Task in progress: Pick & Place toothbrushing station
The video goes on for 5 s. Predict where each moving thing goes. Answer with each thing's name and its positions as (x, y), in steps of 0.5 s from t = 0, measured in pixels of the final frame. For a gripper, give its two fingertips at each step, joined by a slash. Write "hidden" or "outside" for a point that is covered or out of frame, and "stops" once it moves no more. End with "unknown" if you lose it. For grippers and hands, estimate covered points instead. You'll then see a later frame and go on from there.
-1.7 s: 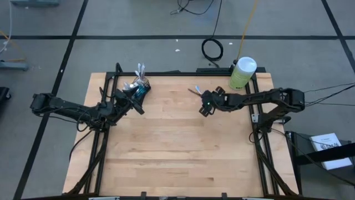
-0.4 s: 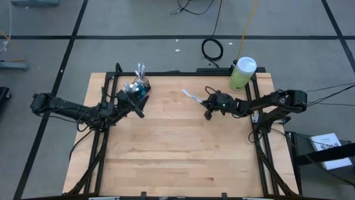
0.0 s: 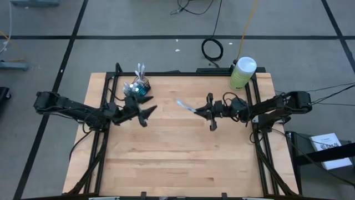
wrapped toothbrush: (189, 108) (189, 110) (189, 110) (189, 110) (189, 111) (184, 109) (160, 95) (133, 86) (130, 88) stops
robot's left gripper: (153, 96)/(157, 105) (171, 109)/(172, 120) (185, 107)/(186, 118) (186, 103)/(188, 114) (188, 106)/(188, 110) (188, 108)/(188, 109) (167, 93)/(167, 93) (134, 82)/(134, 82) (127, 83)/(127, 83) (129, 86)/(130, 86) (133, 88)/(134, 88)
robot's right gripper: (194, 110)/(194, 110) (193, 114)/(193, 113) (193, 114)/(193, 113) (193, 114)/(193, 114) (193, 115)/(193, 114) (193, 115)/(193, 114) (193, 118)/(192, 111) stops

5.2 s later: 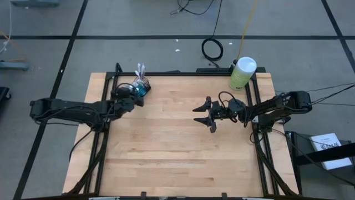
robot's left gripper: (135, 89)/(135, 89) (135, 88)/(139, 90) (133, 86)/(140, 89) (133, 87)/(136, 95) (122, 96)/(123, 105) (137, 109)/(136, 118) (138, 113)/(138, 123) stops
robot's right gripper: (193, 118)/(192, 111) (193, 118)/(192, 111) (193, 118)/(192, 111) (194, 119)/(192, 112) (206, 124)/(202, 117) (217, 109)/(216, 101) (220, 111)/(219, 103) (222, 111)/(222, 104) (221, 121)/(221, 113) (221, 124)/(221, 116) (221, 124)/(221, 116)

